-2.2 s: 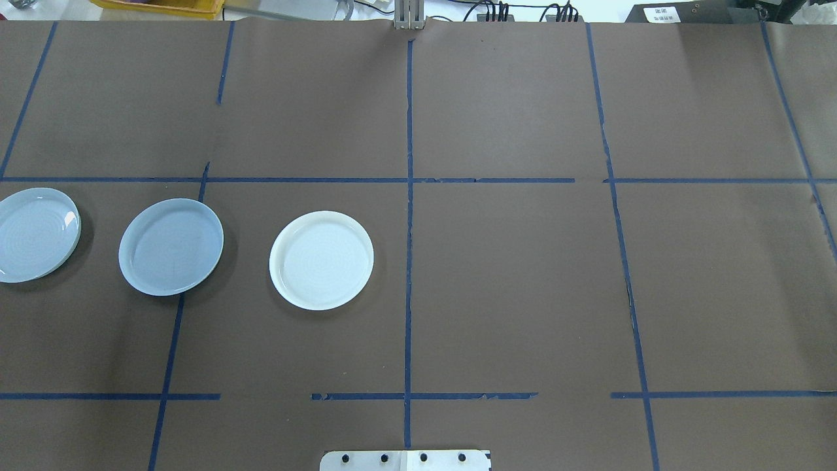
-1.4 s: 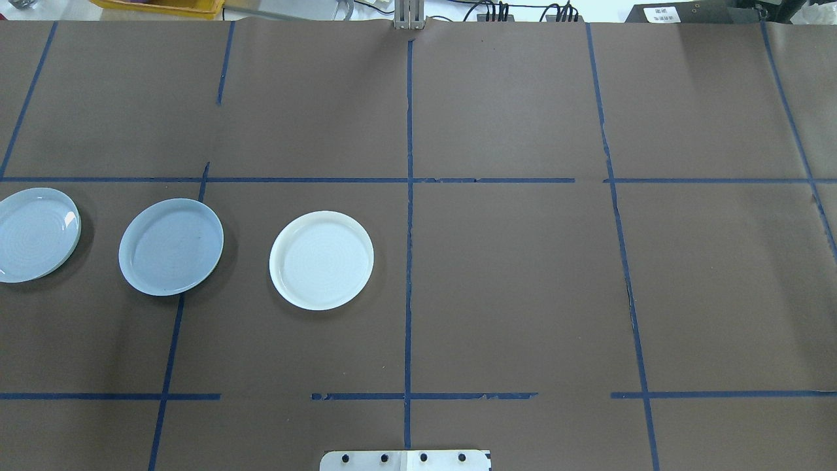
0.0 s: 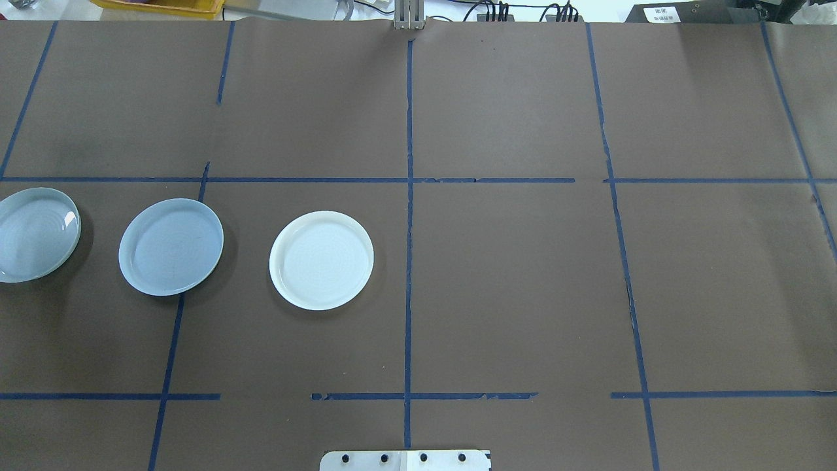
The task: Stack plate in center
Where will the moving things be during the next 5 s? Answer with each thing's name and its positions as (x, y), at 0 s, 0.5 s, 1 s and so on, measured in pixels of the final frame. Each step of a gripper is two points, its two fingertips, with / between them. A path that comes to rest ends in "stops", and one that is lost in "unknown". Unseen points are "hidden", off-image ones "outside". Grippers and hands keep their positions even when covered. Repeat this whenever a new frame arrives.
light blue plate: (29, 234) (29, 234) (30, 241) (37, 242) (57, 217) (116, 219) (163, 234) (171, 243) stops
black gripper: outside outside outside outside (22, 212)/(18, 216) (71, 228)/(67, 232) (117, 239)/(113, 243) (143, 224)/(115, 238) (206, 203)/(166, 227) (253, 221)/(214, 244) (296, 245)/(258, 266)

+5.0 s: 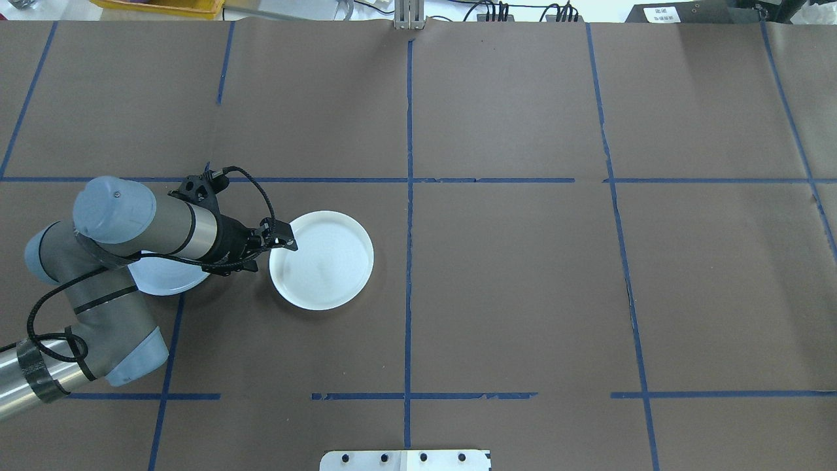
white plate: (322, 260) (324, 258) (329, 247) (290, 243) (178, 238) (156, 243) (160, 245) (170, 245) stops
black gripper: (297, 246)/(259, 267) (294, 257)/(276, 268) (285, 261)/(281, 264) (243, 253)/(239, 257) (131, 241)/(126, 244) (108, 246)/(104, 249) (110, 246)/(100, 251) (113, 238)/(87, 247) (99, 220)/(58, 234) outside outside

